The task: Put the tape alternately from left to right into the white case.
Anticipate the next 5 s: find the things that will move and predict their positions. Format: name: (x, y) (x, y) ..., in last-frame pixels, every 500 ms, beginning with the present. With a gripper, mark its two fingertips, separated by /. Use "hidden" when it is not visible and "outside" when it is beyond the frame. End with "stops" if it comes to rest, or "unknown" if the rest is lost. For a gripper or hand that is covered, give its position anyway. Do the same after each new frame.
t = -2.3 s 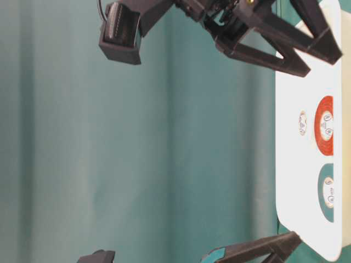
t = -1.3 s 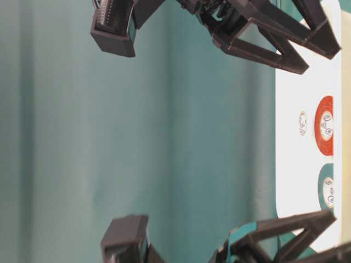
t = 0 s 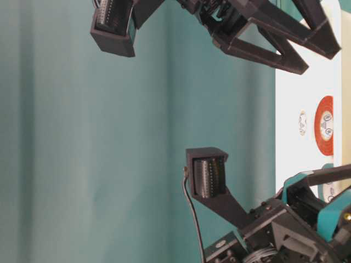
yellow tape roll: hidden hidden hidden (344, 153) (334, 138) (317, 111) (299, 84) (300, 72) (314, 68) (327, 65) (329, 65)
robot's left gripper: outside outside outside outside (339, 141)/outside (280, 109)/(288, 106) (287, 76)/(296, 73) (293, 65)/(302, 61) (283, 69)/(313, 56) (283, 70)/(314, 57) (275, 87)/(306, 78)

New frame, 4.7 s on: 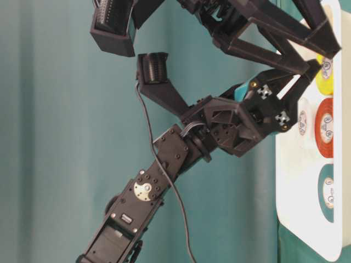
robot's left gripper: (282, 72)/(313, 60) (272, 105)/(302, 100) (272, 161)/(303, 169) (279, 208)/(314, 231) (271, 213)/(302, 234) (271, 213)/(302, 233) (273, 214)/(305, 235) (274, 215)/(305, 236) stops
robot's right gripper: (332, 55)/(306, 67) (333, 55)/(306, 67) (333, 55)/(306, 67) (332, 55)/(306, 67) (332, 55)/(306, 67) (333, 58)/(307, 70) outside/(329, 85) outside/(339, 135) outside outside outside

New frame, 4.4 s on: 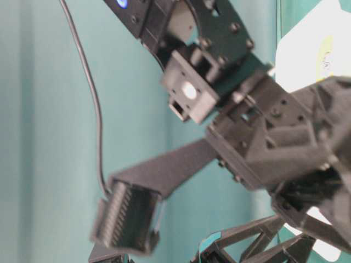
blue tape roll: hidden hidden hidden hidden hidden hidden hidden (348, 194) (319, 178) (297, 172) (290, 177)
robot's right gripper: outside outside outside outside outside outside outside (341, 190)/(337, 186) (302, 174)/(300, 170) (284, 168)/(283, 165) (276, 176)/(275, 172)

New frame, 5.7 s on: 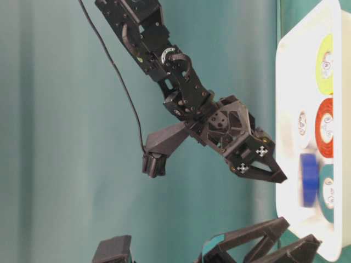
blue tape roll: (309, 180) (311, 188) (312, 188) (312, 188) (312, 188) (312, 188) hidden hidden (312, 188) stops
robot's left gripper: (278, 219)/(311, 241) (278, 219)/(311, 241) (278, 219)/(311, 241) (278, 219)/(310, 241) (278, 219)/(310, 240) (300, 188)/(334, 206) outside outside outside outside outside
robot's right gripper: (279, 183)/(274, 166) (287, 178)/(277, 153) (283, 158)/(273, 140) (285, 88)/(275, 87) (287, 26)/(277, 36) (287, 21)/(277, 32) (288, 20)/(278, 31) (293, 16)/(282, 28) (297, 12)/(285, 25) (300, 10)/(288, 23) (300, 10)/(288, 23)

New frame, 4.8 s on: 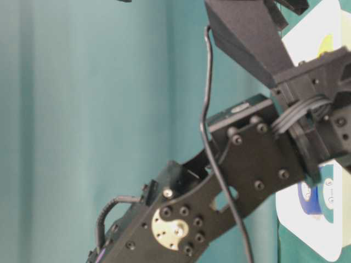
black tape roll: hidden hidden hidden hidden (300, 87) (282, 87) (286, 91) (312, 89) stops
robot's left gripper: outside outside outside outside (298, 87)/(303, 80) (268, 94)/(271, 88) (272, 98)/(275, 92) (266, 103)/(280, 79) (257, 111)/(272, 91) (264, 155)/(283, 148) (253, 188)/(271, 193)
robot's right gripper: (300, 10)/(288, 23) (300, 10)/(288, 23) (300, 10)/(288, 22) (301, 8)/(289, 22) (300, 9)/(288, 23) (300, 9)/(288, 23) (301, 8)/(289, 22) (304, 6)/(292, 20) stops

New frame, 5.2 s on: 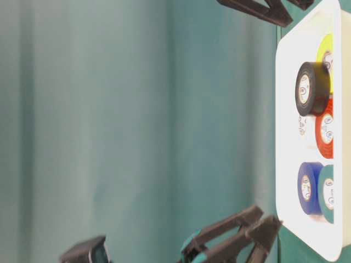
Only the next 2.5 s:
robot's left gripper: (251, 206)/(269, 218) (246, 228)/(263, 248) (246, 229)/(263, 250) (229, 249)/outside outside outside
robot's right gripper: (305, 5)/(292, 19) (306, 4)/(293, 18) (305, 4)/(292, 18) outside/(269, 2) outside outside

